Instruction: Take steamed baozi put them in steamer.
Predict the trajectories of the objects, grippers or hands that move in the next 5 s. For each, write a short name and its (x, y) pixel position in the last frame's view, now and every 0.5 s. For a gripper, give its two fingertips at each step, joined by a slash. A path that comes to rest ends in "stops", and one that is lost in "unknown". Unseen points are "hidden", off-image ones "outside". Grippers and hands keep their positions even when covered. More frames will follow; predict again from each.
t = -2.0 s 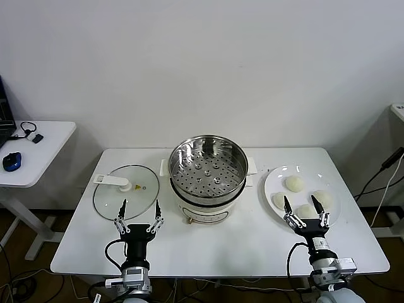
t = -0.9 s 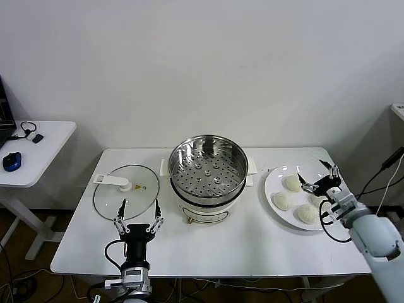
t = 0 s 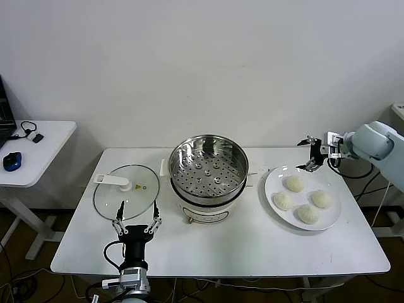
white baozi: (294, 183) (294, 183) (294, 183) (294, 183) (294, 183) (292, 180) (279, 166) (266, 152) (231, 144) (211, 141) (206, 150)
robot's right gripper: (296, 152)/(297, 174) (306, 170)/(312, 190) (301, 170)/(307, 188) (293, 174)/(299, 192) (290, 175)/(295, 193) (292, 178)/(296, 191) (284, 163)/(290, 177) (250, 144)/(261, 157) (217, 137)/(232, 147) (200, 140)/(216, 148) (194, 148)/(210, 155)

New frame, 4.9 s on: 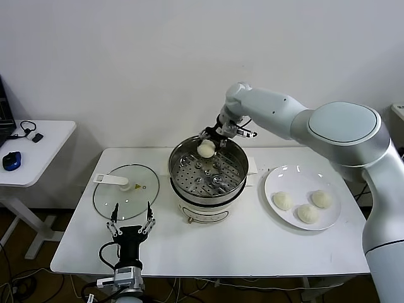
robot's right gripper: (195, 147)/(211, 154) (196, 152)/(212, 159) (195, 148)/(215, 157) (205, 146)/(225, 157) (239, 150)/(260, 166) (279, 157)/(289, 179) (286, 178)/(291, 199) (287, 187)/(291, 207) (282, 191)/(285, 211) (280, 193)/(283, 210) (281, 191)/(284, 205)

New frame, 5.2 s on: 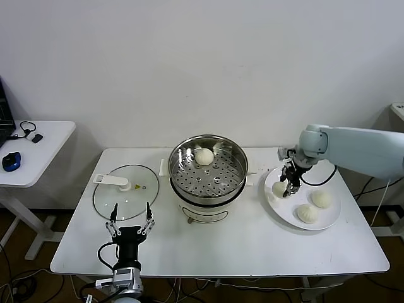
white baozi: (281, 189) (261, 158) (224, 153) (199, 162) (189, 168) (187, 169) stops
robot's left gripper: (116, 202)/(146, 200) (121, 201)/(151, 200) (120, 201)/(150, 200) (119, 201)/(150, 200) (119, 201)/(149, 200) (119, 200)/(149, 199) (120, 201)/(151, 200) (123, 202)/(153, 202) (123, 203)/(153, 204) (122, 206)/(152, 206) (122, 206)/(151, 207)
robot's right gripper: (278, 182)/(281, 195) (254, 152)/(258, 166) (216, 150)/(219, 165) (194, 157)/(197, 171) (185, 164)/(188, 178) (185, 159)/(188, 179) (211, 150)/(216, 170) (267, 156)/(275, 177) (297, 180)/(306, 202) (304, 197)/(313, 218) (302, 202)/(311, 223)

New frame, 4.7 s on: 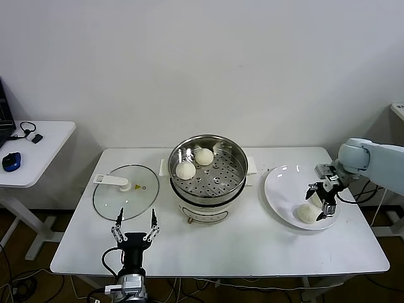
white baozi: (307, 213) (307, 213) (307, 213) (307, 213) (296, 194) (277, 171) (240, 168) (218, 179) (211, 184) stops
robot's right gripper: (305, 201)/(314, 222) (301, 202)/(310, 222) (300, 204)/(309, 225) (302, 207)/(310, 223) (297, 196)/(306, 211) (269, 162)/(281, 177) (228, 161)/(244, 172) (205, 175)/(222, 182) (197, 182)/(217, 189) (197, 172)/(221, 181) (245, 152)/(264, 169)

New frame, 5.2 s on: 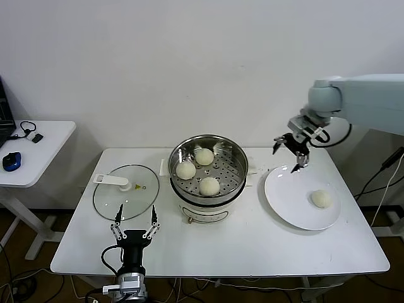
white baozi: (321, 199) (321, 199) (321, 199) (321, 199) (321, 198) (319, 192) (288, 160) (245, 146) (230, 158) (228, 168) (227, 169)
robot's right gripper: (270, 155)/(287, 174) (305, 169)/(319, 189) (316, 181)/(328, 200) (318, 188)/(329, 207) (316, 192)/(325, 208) (315, 187)/(323, 201) (286, 158)/(293, 172) (244, 140)/(250, 156) (227, 152)/(231, 167) (225, 162)/(229, 177) (224, 159)/(229, 178)

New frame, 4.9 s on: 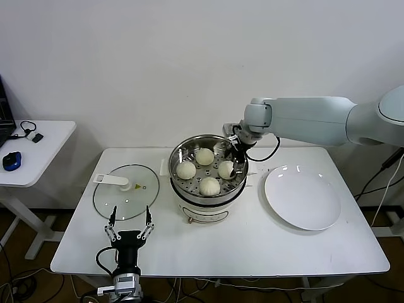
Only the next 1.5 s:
robot's left gripper: (115, 204)/(146, 204) (114, 202)/(146, 202) (119, 202)/(150, 202) (123, 201)/(154, 202)
robot's right gripper: (224, 160)/(229, 178) (225, 146)/(226, 167) (231, 128)/(219, 148) (242, 113)/(220, 129)

